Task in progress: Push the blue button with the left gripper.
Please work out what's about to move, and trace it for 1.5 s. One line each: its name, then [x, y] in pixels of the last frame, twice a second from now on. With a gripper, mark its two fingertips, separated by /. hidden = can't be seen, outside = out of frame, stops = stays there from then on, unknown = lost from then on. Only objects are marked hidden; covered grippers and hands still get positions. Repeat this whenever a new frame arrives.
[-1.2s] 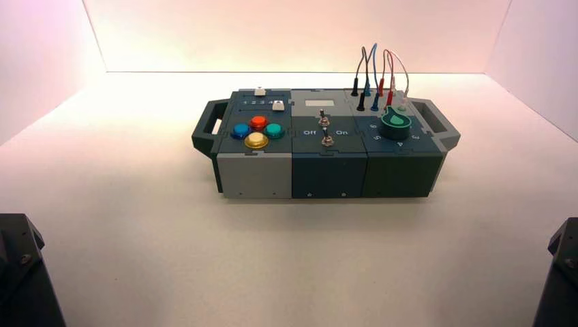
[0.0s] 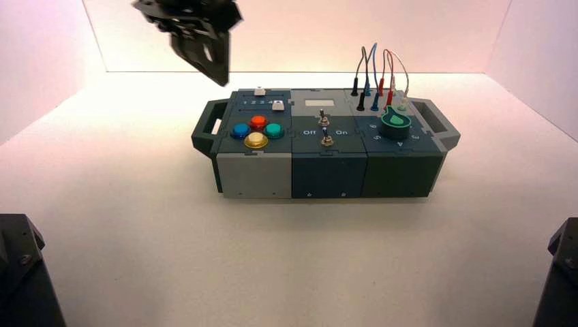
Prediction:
robot's left gripper: [220, 75]/[220, 75] [235, 104]/[235, 104] [238, 121]/[238, 121] [236, 91]/[236, 91]

